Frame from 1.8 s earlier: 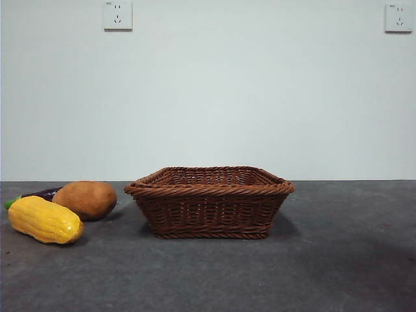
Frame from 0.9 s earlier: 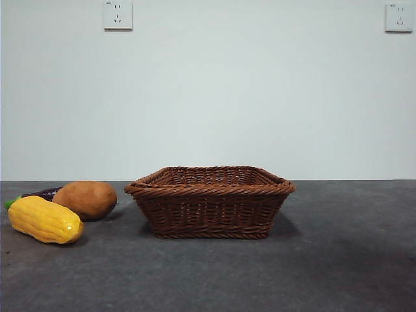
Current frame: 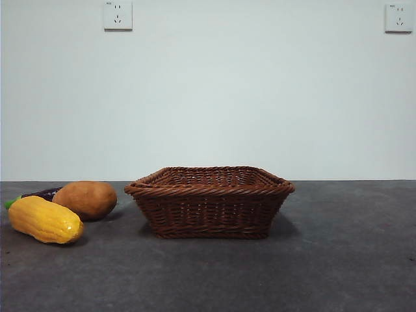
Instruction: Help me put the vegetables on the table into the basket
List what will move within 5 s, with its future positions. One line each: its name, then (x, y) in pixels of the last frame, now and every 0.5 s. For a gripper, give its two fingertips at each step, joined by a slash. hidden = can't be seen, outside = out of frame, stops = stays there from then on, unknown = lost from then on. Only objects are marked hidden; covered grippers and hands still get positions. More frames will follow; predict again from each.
brown wicker basket: (209, 201) (209, 201) (209, 201) (209, 201) (209, 201) (217, 201) (241, 100) hidden hidden hidden (289, 69)
yellow corn cob: (46, 220) (46, 220) (46, 220) (46, 220) (46, 220) (46, 220) (46, 220) (46, 220) (45, 220) (41, 219) (30, 126)
left gripper: outside outside outside outside outside (0, 13)/(16, 8) (0, 76)/(33, 64) (0, 171)/(59, 154) (4, 228)/(72, 210) (15, 227)/(64, 213) (13, 120)/(56, 118)
right gripper: outside outside outside (365, 49)/(391, 76) (251, 144)/(301, 163) (250, 183)/(274, 191) (266, 86)/(274, 89) outside outside outside (304, 43)/(313, 47)

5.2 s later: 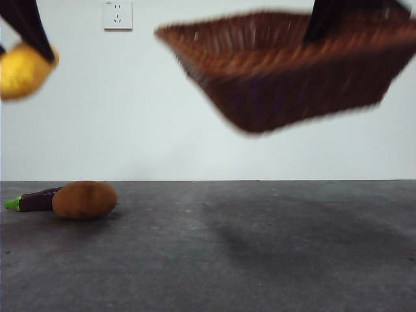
brown wicker basket: (289, 69) (272, 144) (274, 153) (279, 157) (286, 152) (301, 89) (314, 53) (319, 55) (322, 57) (325, 102) (281, 142)
yellow corn cob: (25, 70) (165, 23) (254, 120) (252, 148) (252, 146) (286, 76) (302, 44) (306, 46) (308, 48) (312, 94) (261, 134)
brown potato: (84, 200) (84, 200) (84, 200) (84, 200) (84, 200) (84, 200) (84, 200) (84, 200) (83, 201) (82, 178) (115, 104)
left gripper: (9, 58)/(53, 62) (146, 28)/(190, 4) (234, 130)/(269, 106) (226, 139)/(283, 93) (68, 29)/(122, 1) (51, 129)/(95, 121) (80, 158)/(84, 162) (84, 194)/(90, 205) (84, 201)/(90, 211) (87, 177)/(95, 185) (114, 102)/(132, 106)
right gripper: (304, 43)/(313, 47) (287, 124)/(295, 127) (290, 127)/(298, 130) (296, 131)/(304, 134) (300, 127)/(309, 131) (321, 66)/(330, 69) (334, 31)/(343, 35) (336, 33)/(345, 36) (337, 34)/(346, 38) (339, 70)/(348, 74) (302, 111)/(311, 115)

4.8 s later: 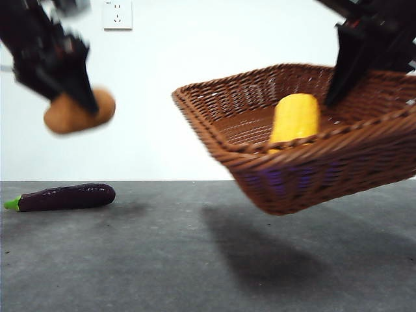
brown wicker basket: (307, 136) (251, 149) (244, 163) (243, 158) (260, 87) (285, 51) (294, 51) (283, 99) (261, 145) (254, 145) (250, 144)
yellow corn cob: (293, 130) (223, 138) (214, 151) (224, 145) (233, 81) (284, 43) (292, 42) (269, 91) (244, 136) (244, 133) (241, 134)
brown potato: (79, 111) (158, 94) (179, 122) (183, 127) (196, 51) hidden hidden hidden (209, 115) (203, 114) (204, 113)
purple eggplant: (62, 198) (62, 198) (62, 198) (62, 198) (62, 198) (62, 198) (60, 198) (62, 113) (126, 25) hidden hidden
left gripper: (83, 109)/(96, 115) (151, 93)/(176, 95) (166, 123)/(200, 122) (135, 79)/(175, 67) (55, 82)/(87, 85) (69, 148)/(90, 153) (77, 183)/(88, 189) (76, 110)/(84, 116) (133, 21)/(146, 27) (197, 61)/(210, 66) (202, 107)/(213, 112)
right gripper: (327, 105)/(336, 108) (271, 120)/(280, 123) (261, 129)/(269, 132) (262, 127)/(270, 130) (278, 63)/(287, 67) outside outside outside (271, 119)/(280, 122) (267, 121)/(276, 124) (266, 118)/(275, 121)

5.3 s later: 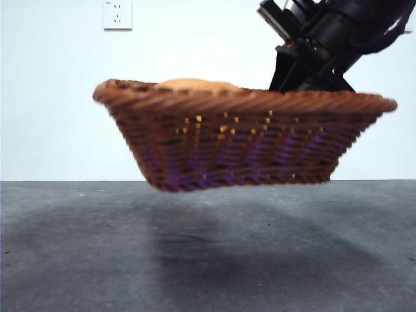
brown wicker basket: (242, 135) (305, 38) (346, 137) (355, 188) (358, 206) stops
yellow corn cob: (234, 126) (289, 29) hidden hidden hidden hidden hidden hidden hidden hidden hidden
brown potato: (198, 107) hidden (322, 121) (338, 173) (344, 192) stops
right gripper: (263, 111)/(272, 114) outside (368, 119)/(375, 122) (381, 172)/(388, 175) (381, 195)/(400, 200) (395, 87)/(414, 102) outside outside outside outside (412, 17)/(415, 36)

